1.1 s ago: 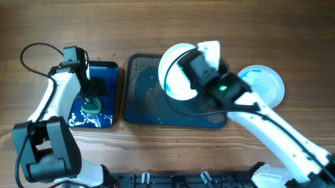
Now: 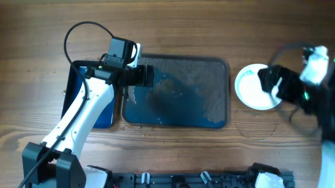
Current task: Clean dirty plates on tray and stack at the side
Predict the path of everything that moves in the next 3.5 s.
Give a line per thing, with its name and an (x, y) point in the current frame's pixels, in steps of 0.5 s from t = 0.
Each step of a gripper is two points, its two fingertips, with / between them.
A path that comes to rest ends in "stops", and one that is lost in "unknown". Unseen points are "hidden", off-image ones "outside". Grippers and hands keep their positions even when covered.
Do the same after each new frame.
robot's left gripper: (127, 73)/(152, 76) (127, 73)/(152, 76) (127, 74)/(152, 76) (127, 74)/(152, 76) (126, 73)/(151, 75) (96, 76)/(123, 78) (98, 97)/(124, 101) (98, 99)/(124, 102)
robot's right gripper: (259, 74)/(285, 83) (270, 81)/(299, 88) (229, 102)/(257, 92) (236, 98)/(264, 94) stops

